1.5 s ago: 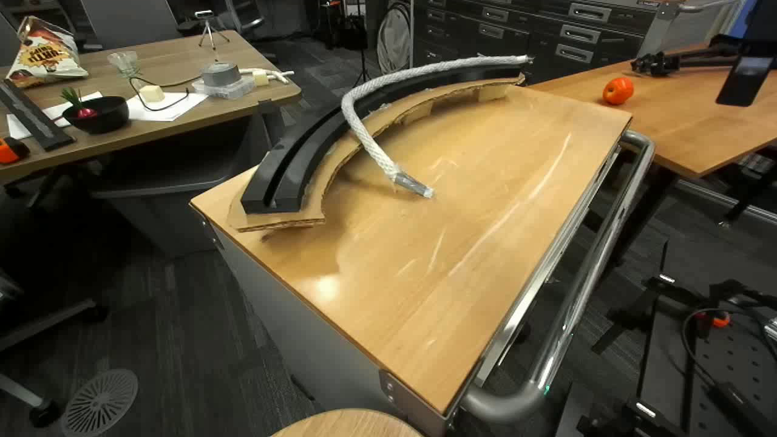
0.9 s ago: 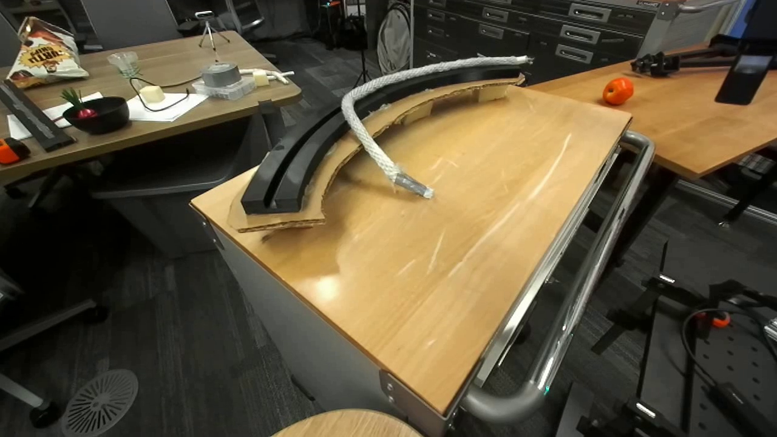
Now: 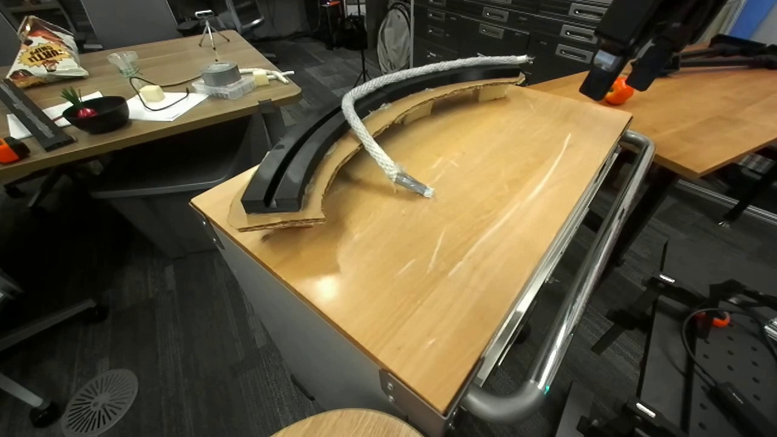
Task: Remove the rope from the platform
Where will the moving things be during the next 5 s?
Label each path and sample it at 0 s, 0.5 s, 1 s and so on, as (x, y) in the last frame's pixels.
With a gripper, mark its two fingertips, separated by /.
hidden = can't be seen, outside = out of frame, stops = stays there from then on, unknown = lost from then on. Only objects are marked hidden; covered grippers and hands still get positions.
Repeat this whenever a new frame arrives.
gripper: (631, 90)/(591, 100) (626, 121)/(589, 137) (540, 203)/(506, 241) (436, 201)/(383, 231) (435, 201)/(383, 232) (435, 201)/(383, 232) (435, 201)/(383, 232) (447, 162)/(404, 193) (451, 115)/(411, 141) (449, 116)/(416, 150) (437, 136)/(401, 166)

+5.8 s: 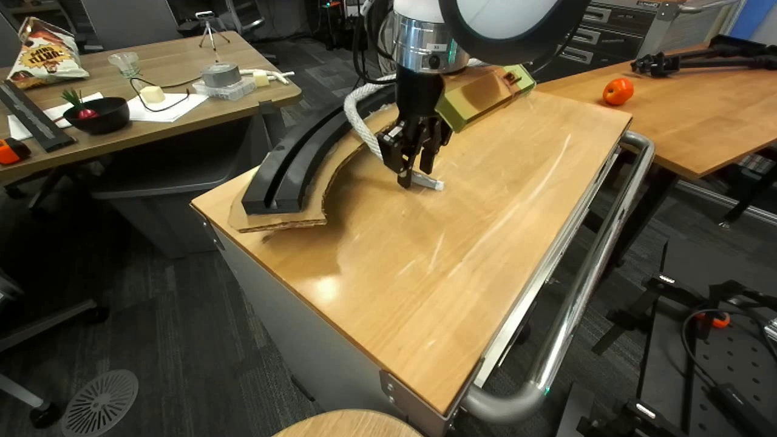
white braided rope: (407, 104) (406, 100) (434, 99) (449, 110) (446, 127) (442, 145) (442, 163) stops
gripper: (424, 173)/(403, 187) (414, 168)/(411, 170) (458, 141)/(454, 142) (533, 177)/(528, 177) (465, 138)/(460, 136) (459, 202)/(442, 199) (519, 142)/(463, 143) (524, 126)/(457, 128) (516, 4)/outside (515, 10)/outside (507, 1)/outside

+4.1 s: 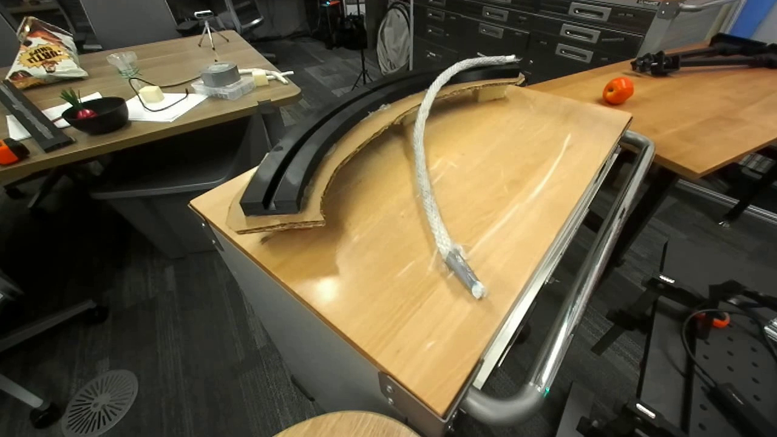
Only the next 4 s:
white braided rope: (442, 164) (442, 164) (442, 164) (442, 164) (442, 164) (442, 164) (446, 159) (445, 171) (443, 188)
gripper: outside (514, 10)/outside (501, 4)/outside (483, 39)/(439, 30) (490, 56)/(455, 47) (477, 67)/(465, 63) (475, 64)/(472, 63) (521, 80)/(518, 79) (503, 102)/(497, 99)

